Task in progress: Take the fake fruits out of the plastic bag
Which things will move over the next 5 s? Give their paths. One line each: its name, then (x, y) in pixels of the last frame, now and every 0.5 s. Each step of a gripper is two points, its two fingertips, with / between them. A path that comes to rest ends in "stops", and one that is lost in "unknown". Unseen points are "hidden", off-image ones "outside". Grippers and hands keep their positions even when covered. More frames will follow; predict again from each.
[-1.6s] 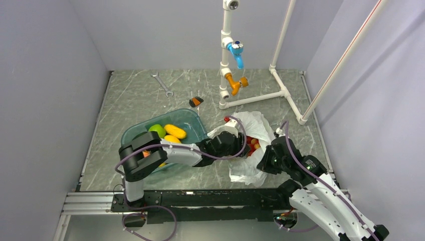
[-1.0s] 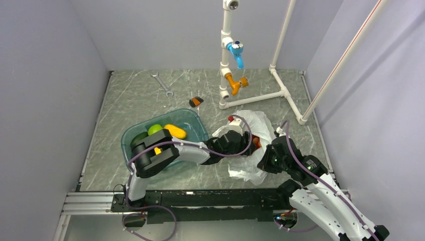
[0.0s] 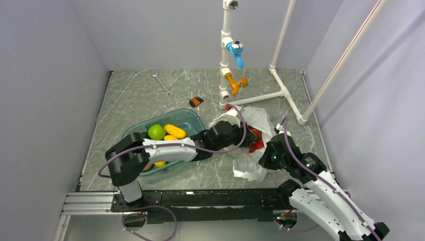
white plastic bag: (248, 142) (253, 142) (258, 142) (259, 142) (258, 142) (257, 142) (257, 142) (255, 144) (252, 146) (252, 150) (251, 153)
bunch of red lychees: (252, 138) (249, 139) (247, 140) (231, 136) (207, 128) (195, 131) (188, 136) stops
robot's left gripper: (251, 135)/(256, 137) (253, 133)/(258, 136) (242, 124)/(246, 129) (232, 130)/(236, 135) (195, 111)/(201, 115) (175, 125)/(183, 125) (174, 127)/(182, 126) (177, 123)/(195, 121) (230, 135)/(238, 143) (245, 149)/(255, 160) (244, 152)/(251, 159)
robot's right gripper: (260, 161)/(260, 161) (262, 159)/(263, 159) (268, 156)/(268, 156) (269, 154)/(269, 154) (269, 154)/(269, 154) (268, 154)/(268, 154) (268, 154)/(268, 154) (265, 154)/(266, 154) (256, 158)/(256, 159) (254, 172)/(259, 172) (257, 176)/(259, 177)

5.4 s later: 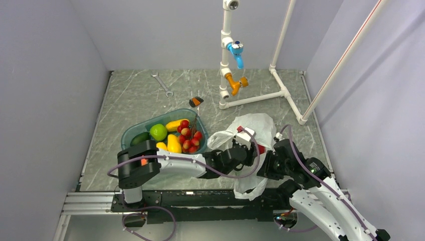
red apple: (258, 148) (258, 148) hidden (250, 147) (244, 147) (250, 147) (255, 148) (250, 149) (248, 150) hidden hidden
robot's left gripper: (248, 147)/(256, 152) (245, 142)/(261, 147) (248, 143)/(263, 147) (236, 140)/(252, 145) (234, 147)/(249, 153) (235, 164)/(249, 171) (239, 170)/(252, 181) (238, 168)/(252, 183) (232, 154)/(247, 165) (234, 156)/(247, 166) (235, 155)/(249, 165)
robot's right gripper: (258, 174)/(260, 174) (258, 172)/(260, 173) (255, 168)/(266, 170) (254, 151)/(274, 152) (249, 139)/(270, 134) (244, 141)/(263, 138) (253, 125)/(256, 125) (249, 127)/(254, 126) (247, 153)/(266, 152) (250, 158)/(270, 158) (252, 171)/(269, 170)

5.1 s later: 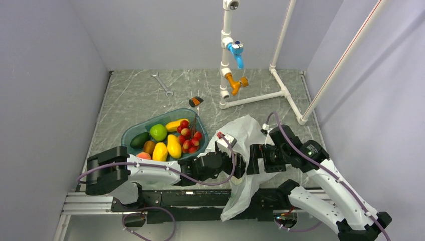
white plastic bag: (247, 160) (246, 159) (248, 156) (251, 154) (253, 151) (252, 151) (252, 151) (252, 151) (252, 150) (251, 150) (242, 147)
red apple: hidden hidden hidden hidden (252, 147) (250, 146) (242, 145) (222, 143) (185, 139) hidden hidden
robot's left gripper: (235, 155)/(249, 165) (236, 154)/(250, 163) (240, 158)/(249, 164) (247, 145)/(258, 148) (251, 149)/(266, 151) (248, 148)/(262, 151) (240, 143)/(252, 149) (222, 140)/(234, 149) (173, 142)/(190, 141) (151, 150)/(170, 143) (160, 142)/(180, 138)
robot's right gripper: (247, 172)/(265, 171) (251, 176)/(256, 175) (255, 170)/(256, 170) (256, 169)/(256, 169) (256, 169)/(256, 169) (256, 168)/(256, 168) (257, 167)/(258, 167) (258, 165)/(258, 165) (256, 163)/(256, 163) (256, 163)/(256, 163) (242, 152)/(243, 152)

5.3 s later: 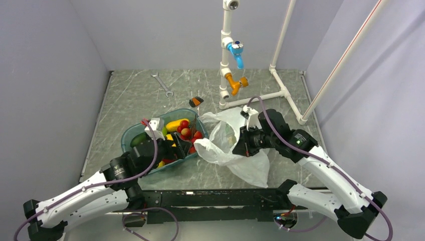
white plastic bag: (236, 145) (241, 154) (246, 159) (251, 157) (255, 154) (256, 154) (255, 154) (254, 154) (254, 153) (255, 153) (257, 152)
robot's left gripper: (174, 141)/(191, 143) (214, 151)/(224, 159) (240, 157)/(251, 166) (244, 144)/(258, 150) (241, 136)/(258, 139) (247, 136)/(256, 138) (237, 138)/(237, 138) (234, 144)/(236, 146) (217, 130)/(234, 140) (219, 126)/(235, 135) (234, 119)/(244, 126)
robot's right gripper: (233, 152)/(233, 152) (253, 175)/(253, 175) (263, 177)/(264, 178) (263, 176)/(263, 176) (262, 174)/(262, 174) (262, 173)/(262, 173) (260, 175)/(261, 175) (264, 168)/(285, 169) (261, 154)/(283, 157) (255, 156)/(275, 158) (257, 163)/(275, 165)

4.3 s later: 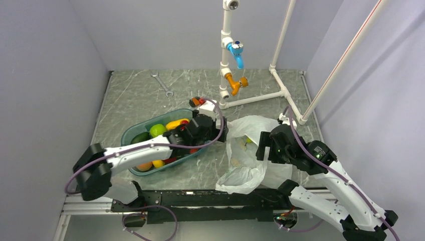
white plastic bag: (254, 153) (256, 152) (260, 151) (251, 145) (250, 151) (248, 157) (247, 161) (246, 159) (245, 158) (244, 156) (245, 153)
green pear: (250, 140) hidden (254, 139) hidden hidden hidden (243, 159) (241, 160) (239, 160) (236, 159) (237, 147)
robot's left gripper: (210, 125)/(228, 130) (235, 121)/(249, 133) (228, 115)/(228, 115) (215, 120)/(224, 126) (219, 145)/(225, 154) (230, 157)/(237, 163) (239, 150)/(247, 156) (237, 155)/(244, 160) (235, 154)/(243, 160) (235, 145)/(243, 149) (229, 128)/(238, 131)
robot's right gripper: (257, 154)/(277, 156) (254, 159)/(275, 161) (270, 163)/(270, 163) (255, 150)/(255, 150) (237, 147)/(238, 147) (259, 174)/(261, 174) (257, 166)/(277, 171) (258, 161)/(261, 163) (245, 158)/(260, 167) (246, 160)/(262, 163) (251, 182)/(251, 182)

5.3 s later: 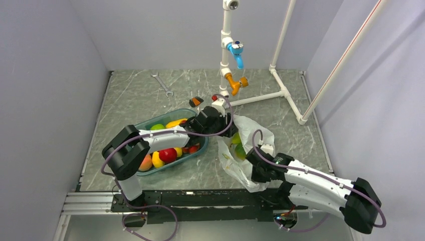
white plastic bag: (245, 151) (242, 147) (243, 146) (244, 146) (244, 146) (242, 147) (236, 150) (236, 152) stops
yellow-green mango: (241, 151) (240, 150) (240, 150) (242, 150) hidden hidden hidden hidden (233, 163) (232, 161) (235, 156)
robot's left gripper: (229, 127)/(238, 130) (234, 144)/(240, 149) (234, 145)/(240, 148) (236, 139)/(249, 146) (235, 142)/(248, 148) (234, 141)/(245, 148) (231, 139)/(243, 147) (230, 150)/(241, 157) (229, 156)/(239, 163) (223, 157)/(236, 167) (225, 151)/(237, 159)
robot's right gripper: (253, 178)/(254, 179) (248, 174)/(249, 174) (248, 173)/(248, 174) (248, 174)/(248, 174) (248, 174)/(248, 174) (248, 174)/(248, 174) (247, 171)/(247, 171) (249, 170)/(249, 170) (239, 165)/(255, 167) (247, 160)/(250, 160) (250, 160)/(250, 160)

